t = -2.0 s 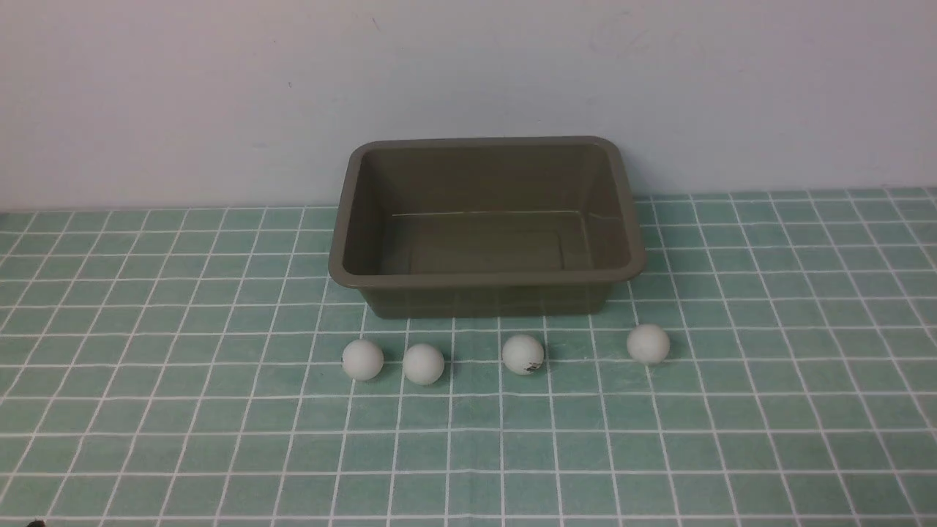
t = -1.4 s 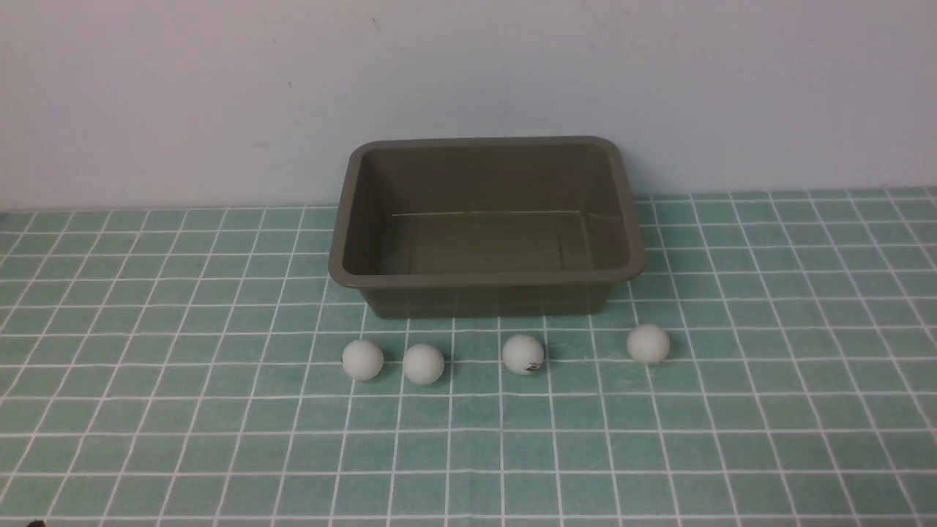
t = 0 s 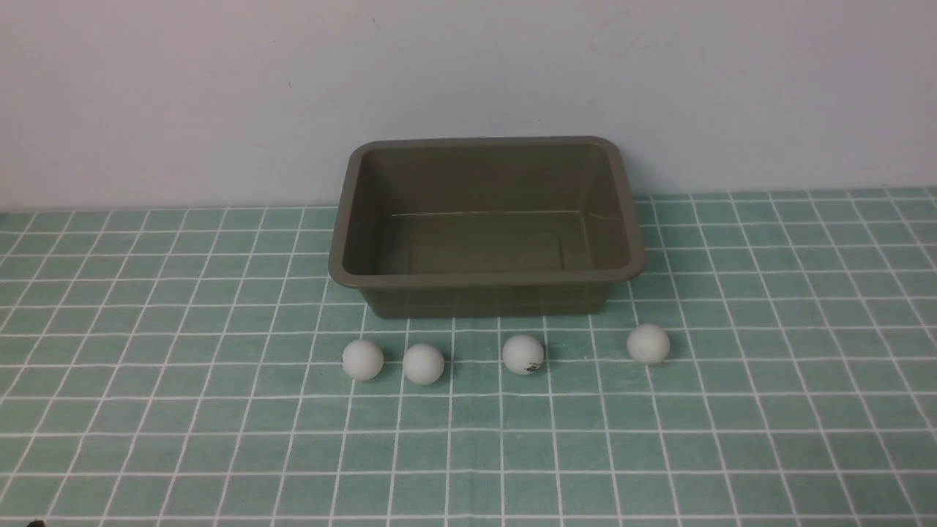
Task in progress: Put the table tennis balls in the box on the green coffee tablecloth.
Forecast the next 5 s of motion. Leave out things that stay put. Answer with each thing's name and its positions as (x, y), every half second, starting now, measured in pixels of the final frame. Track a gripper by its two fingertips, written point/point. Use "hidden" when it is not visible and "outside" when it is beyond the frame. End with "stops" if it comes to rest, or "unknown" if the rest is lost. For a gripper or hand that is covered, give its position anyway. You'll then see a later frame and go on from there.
robot's left gripper: outside outside outside outside outside outside outside outside/(6, 446) (42, 445)/(97, 457) (173, 346)/(216, 370) (208, 316)/(243, 340)

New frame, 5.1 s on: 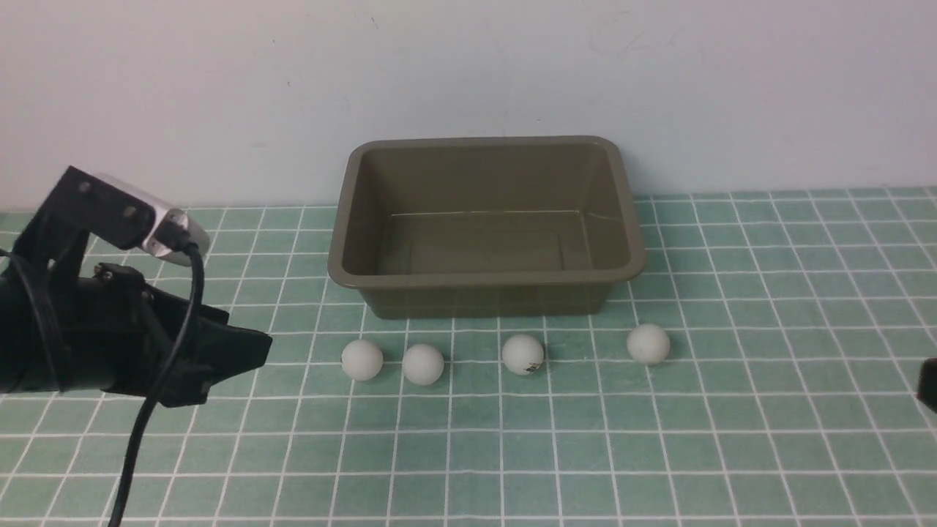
white table tennis ball: (363, 360) (363, 360) (363, 360) (361, 358) (359, 357) hidden (393, 312) (402, 247) hidden hidden hidden
robot's left gripper: (217, 321)/(250, 343) (286, 341)/(323, 366) (299, 310)/(338, 326) (340, 331)/(374, 347) (346, 326)/(380, 344) (357, 341)/(381, 354) (398, 332)/(418, 346) (397, 175)/(423, 190) (387, 236)/(415, 252) (358, 263)/(371, 268) (349, 341)/(364, 347)
robot's right gripper: outside (916, 352)/outside (920, 338)/outside (920, 331)/outside (925, 324)/outside (932, 314)/outside (930, 317)/outside stops

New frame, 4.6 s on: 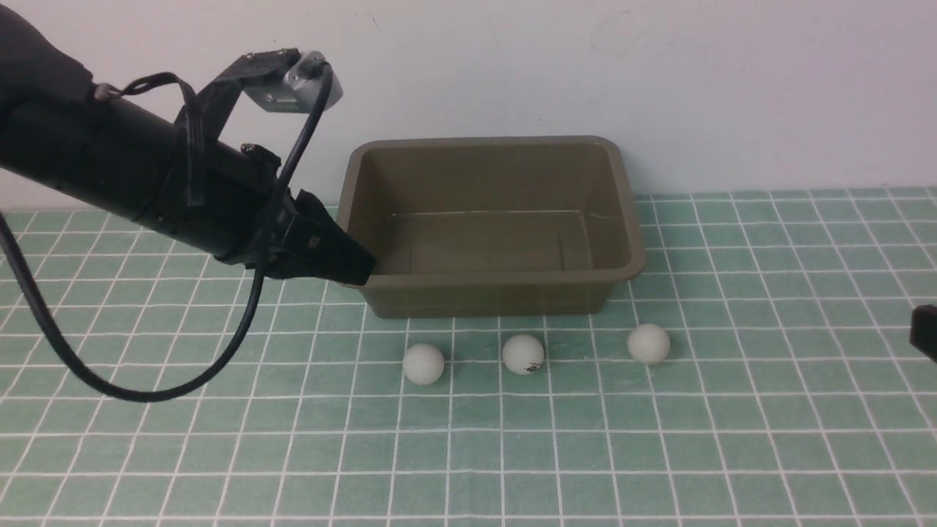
white table tennis ball: (423, 365) (423, 365) (423, 365) hidden hidden hidden (445, 215) (423, 226) (440, 256) (466, 236) (504, 217)
robot's left gripper: (350, 280)/(362, 285) (372, 340)/(386, 347) (397, 360)/(439, 376) (416, 338)/(457, 356) (427, 356)/(454, 369) (482, 235)/(505, 258) (411, 179)/(444, 200) (400, 195)/(421, 224) (280, 233)/(296, 249) (167, 227)/(187, 239) (179, 237)/(209, 253)
robot's right gripper: (927, 321)/outside (927, 322)/outside (927, 322)/outside (925, 324)/outside (925, 324)/outside (918, 338)/outside (912, 348)/outside (919, 336)/outside (915, 332)/outside (848, 323)/(888, 296) (776, 303)/(810, 277)

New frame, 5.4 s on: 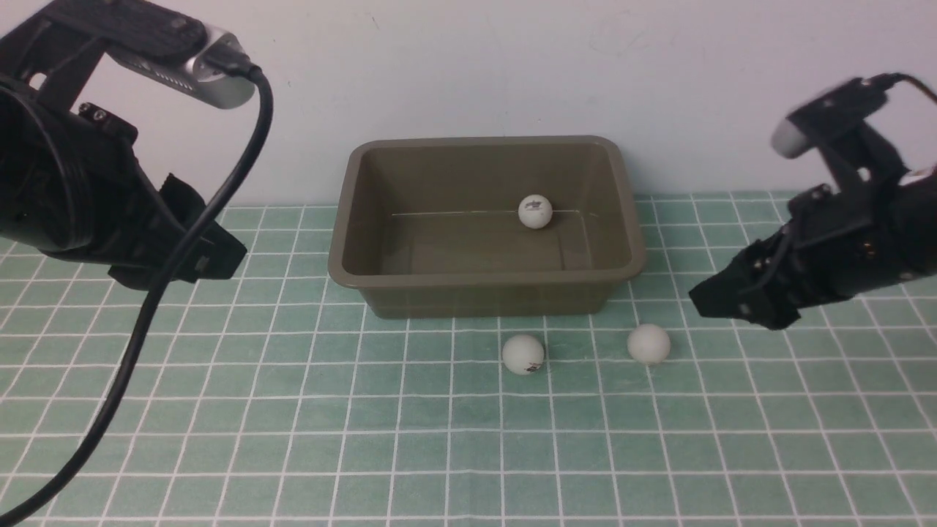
white table tennis ball: (536, 211) (558, 208) (572, 208) stops
white table tennis ball: (649, 344) (649, 344) (649, 344) (649, 347) (682, 295) (650, 236) (567, 199) hidden (519, 288) (500, 286) (490, 284)
robot's right gripper: (696, 300)/(728, 274) (643, 314)/(677, 292) (627, 345)/(666, 321) (625, 342)/(649, 330) (662, 307)/(685, 292) (648, 211)/(674, 197) (550, 191)/(572, 177) (581, 139)/(620, 108) (744, 54)/(811, 28) (592, 356)/(647, 325) (512, 348)/(564, 329)

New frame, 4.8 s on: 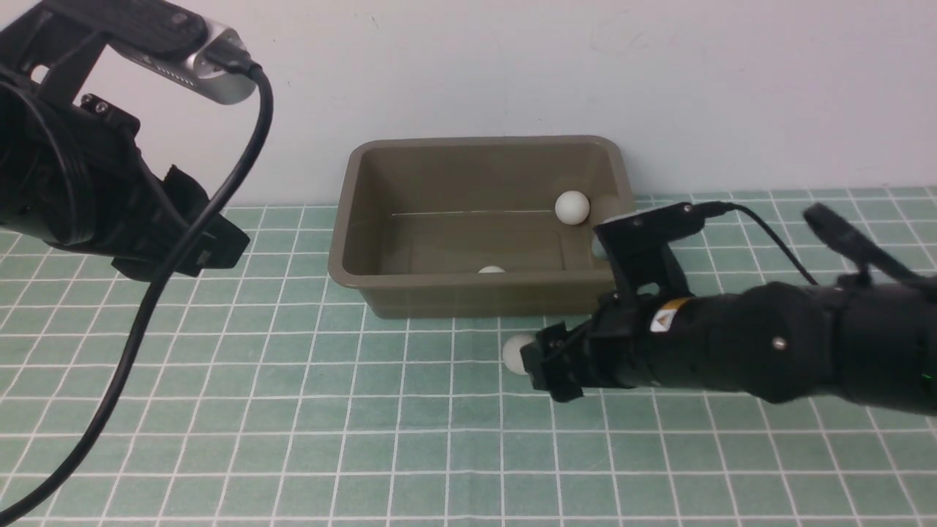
white table tennis ball with logo: (523, 354) hidden hidden hidden hidden hidden (530, 300) (545, 231) (542, 237) (520, 249) (498, 236)
robot's left gripper: (197, 226)/(233, 248) (196, 234)/(232, 256) (196, 234)/(232, 256) (196, 234)/(232, 256) (196, 234)/(232, 256) (195, 238)/(231, 261) (194, 245)/(230, 268) (195, 245)/(230, 267) (195, 245)/(230, 267) (194, 245)/(230, 267) (198, 234)/(233, 255)
robot's right gripper: (534, 361)/(587, 338) (498, 358)/(549, 342) (500, 365)/(550, 349) (502, 358)/(549, 343) (507, 359)/(544, 347) (511, 359)/(540, 350) (522, 339)/(549, 319) (546, 216)/(573, 199) (532, 198)/(561, 180) (560, 149)/(605, 115) outside

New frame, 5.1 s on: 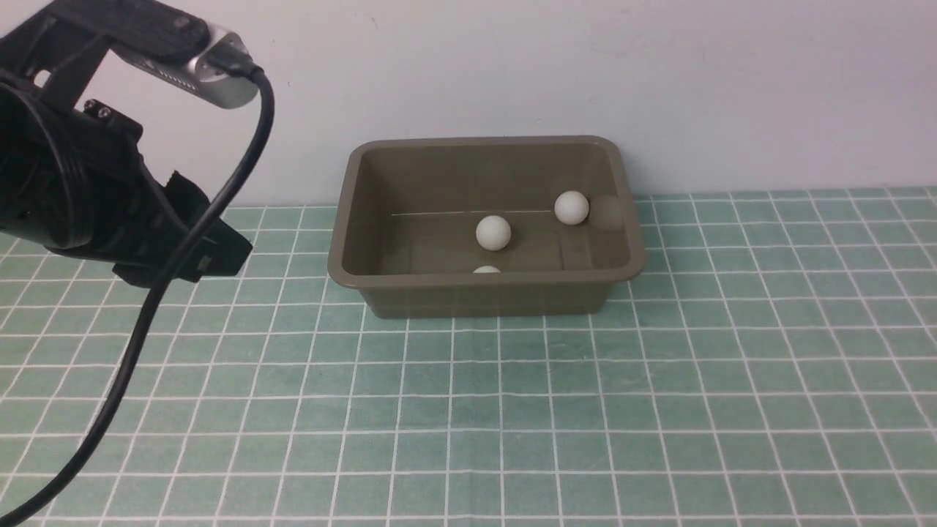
robot's left gripper: (200, 233)/(236, 255) (204, 223)/(240, 244) (222, 229)/(257, 249) (242, 229)/(275, 249) (243, 229)/(276, 248) (255, 227)/(288, 246) (266, 226)/(299, 244) (280, 222)/(312, 240) (280, 222)/(312, 240) (301, 180)/(334, 194) (300, 173)/(333, 187)
robot's right gripper: outside outside outside (930, 470)/outside (925, 472)/outside (918, 489)/outside outside outside outside stops

